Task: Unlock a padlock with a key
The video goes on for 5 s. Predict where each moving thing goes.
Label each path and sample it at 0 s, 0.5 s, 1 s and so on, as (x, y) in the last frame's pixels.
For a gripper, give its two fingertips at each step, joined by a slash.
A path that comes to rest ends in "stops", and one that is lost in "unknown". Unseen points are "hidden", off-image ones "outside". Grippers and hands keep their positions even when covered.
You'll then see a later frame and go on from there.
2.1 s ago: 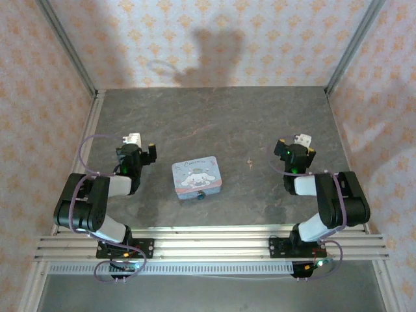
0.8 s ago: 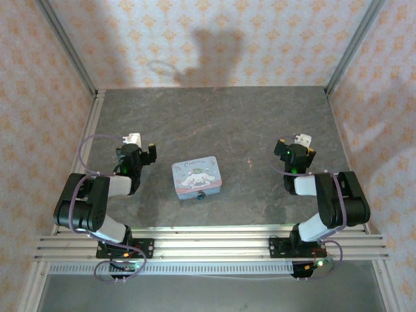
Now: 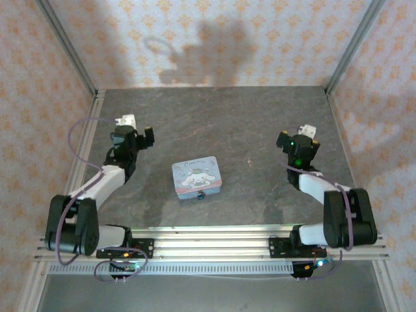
light blue cartoon tin box: (197, 177) (197, 177) (197, 177) (198, 174) (199, 160) (200, 140) (200, 135) stops
small blue padlock: (201, 195) (201, 195) (201, 195) (201, 192) (202, 178) (203, 157) (203, 151) hidden hidden hidden hidden
robot's left gripper: (123, 132)/(146, 129) (142, 163)/(161, 157) (158, 187)/(169, 181) (175, 180)/(185, 174) (179, 163)/(189, 158) (180, 138)/(189, 133) (174, 136)/(188, 130) (198, 171)/(214, 172) (211, 177)/(227, 180) (210, 176)/(226, 180) (207, 177)/(223, 180)
robot's right gripper: (284, 136)/(307, 139) (260, 135)/(280, 139) (226, 165)/(239, 165) (211, 176)/(225, 176) (208, 157)/(219, 157) (208, 132)/(218, 134) (214, 131)/(229, 133) (244, 152)/(256, 154) (246, 158)/(252, 158) (245, 162)/(250, 162) (245, 163)/(249, 162)

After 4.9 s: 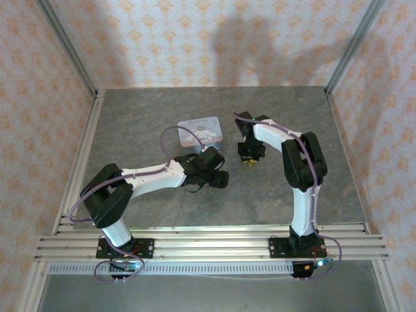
small metal keys on ring: (250, 162) (250, 162) (250, 162) (249, 162) (245, 160) (234, 142) (222, 131) (212, 127) (210, 127) stops
robot's left gripper: (208, 177)/(224, 180) (206, 176)/(222, 180) (204, 176)/(220, 180) (201, 176)/(218, 180) (198, 177)/(215, 180) (190, 159)/(204, 159) (189, 141)/(197, 141) (199, 128)/(204, 128) (204, 124)/(207, 123) (205, 122)/(208, 122) (207, 122)/(207, 122)
robot's right gripper: (245, 163)/(249, 162) (246, 163)/(248, 162) (247, 162)/(248, 162) (247, 160)/(248, 160) (243, 158)/(243, 158) (234, 142)/(235, 142) (224, 130)/(224, 130) (215, 125)/(215, 125) (213, 125)/(213, 125) stops

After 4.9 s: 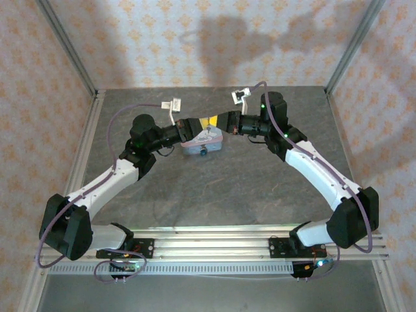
small metal keys on ring: (209, 125) (207, 124) (208, 129) (208, 131) (208, 134) (209, 136) (212, 137) (204, 138) stops
robot's left gripper: (207, 122)/(207, 122) (203, 123)/(203, 123) (201, 129)/(201, 129) (201, 133)/(201, 133) (203, 135)/(204, 135) (206, 136)/(206, 136) (192, 138)/(198, 140) (183, 144)/(192, 145) (194, 133)/(198, 133) (199, 133)/(202, 133) (200, 133)/(202, 133)
robot's right gripper: (210, 124)/(210, 124) (209, 125)/(210, 125) (211, 128)/(212, 127) (208, 127)/(211, 125) (208, 132)/(209, 130) (208, 132)/(208, 132) (212, 133)/(212, 132) (203, 132)/(203, 132) (202, 134)/(202, 133) (204, 130)/(204, 129) (202, 130)/(203, 130)

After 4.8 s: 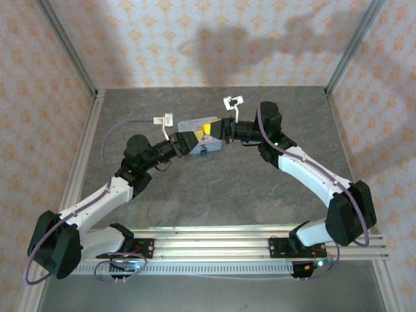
small metal keys on ring: (205, 136) (205, 137) (205, 137) (206, 137) (195, 143) (180, 151) (175, 151) (171, 151) (169, 153) (169, 155) (170, 159)
robot's left gripper: (200, 132)/(202, 133) (201, 133)/(203, 134) (203, 134)/(204, 134) (203, 134)/(203, 134) (195, 143)/(195, 143) (172, 159)/(172, 159) (166, 155)/(166, 155) (169, 154)/(169, 154) (168, 155)/(168, 155) (168, 157)/(168, 157) (167, 160)/(167, 160)
robot's right gripper: (203, 130)/(203, 130) (203, 129)/(203, 129) (203, 130)/(203, 129) (204, 129)/(204, 129) (205, 132)/(211, 126) (203, 149)/(214, 146) (199, 158)/(210, 154) (198, 154)/(208, 150) (194, 154)/(203, 151) (196, 155)/(203, 152) (198, 154)/(200, 153)

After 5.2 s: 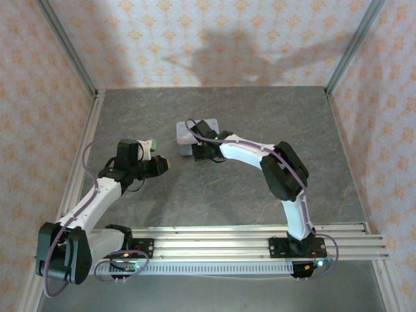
light blue cartoon tin box: (198, 137) (207, 140) (216, 140) (217, 143) (207, 157) (201, 164) (203, 159) (206, 151) (207, 148) stops
small metal keys on ring: (170, 162) (182, 167) (189, 173) (195, 173) (198, 171) (198, 170) hidden hidden (169, 169) hidden (172, 168)
robot's left gripper: (169, 164)/(169, 164) (181, 171)/(181, 171) (187, 177)/(187, 177) (192, 175)/(192, 175) (196, 171)/(196, 171) (190, 169)/(190, 169) (165, 169)/(165, 169) (165, 174)/(165, 174) (167, 173)/(167, 173) stops
robot's right gripper: (196, 155)/(198, 154) (203, 154)/(205, 154) (211, 159)/(213, 159) (215, 157)/(217, 157) (204, 156)/(205, 156) (209, 163)/(209, 163) (192, 185)/(193, 185) (203, 167)/(203, 166) (201, 175)/(212, 171) (204, 171)/(216, 169) (198, 168)/(210, 166)

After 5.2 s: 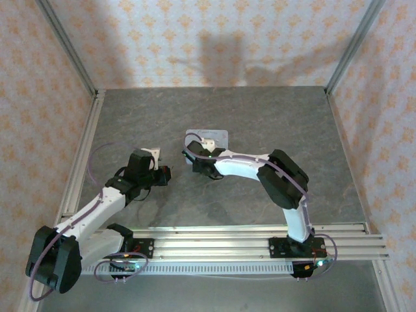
small metal keys on ring: (172, 168) hidden (176, 174) (179, 172) (186, 168) (192, 163) (195, 160) (197, 159) stops
robot's left gripper: (170, 172)/(170, 172) (168, 177)/(168, 177) (169, 177)/(169, 177) (178, 174)/(178, 174) (182, 167)/(182, 167) (190, 164)/(190, 164) (193, 162)/(194, 162) (195, 162)/(195, 162) (195, 160)/(195, 160) stops
robot's right gripper: (197, 167)/(209, 165) (200, 166)/(207, 164) (202, 164)/(205, 163) (199, 163)/(202, 163) (199, 156)/(201, 156) stops

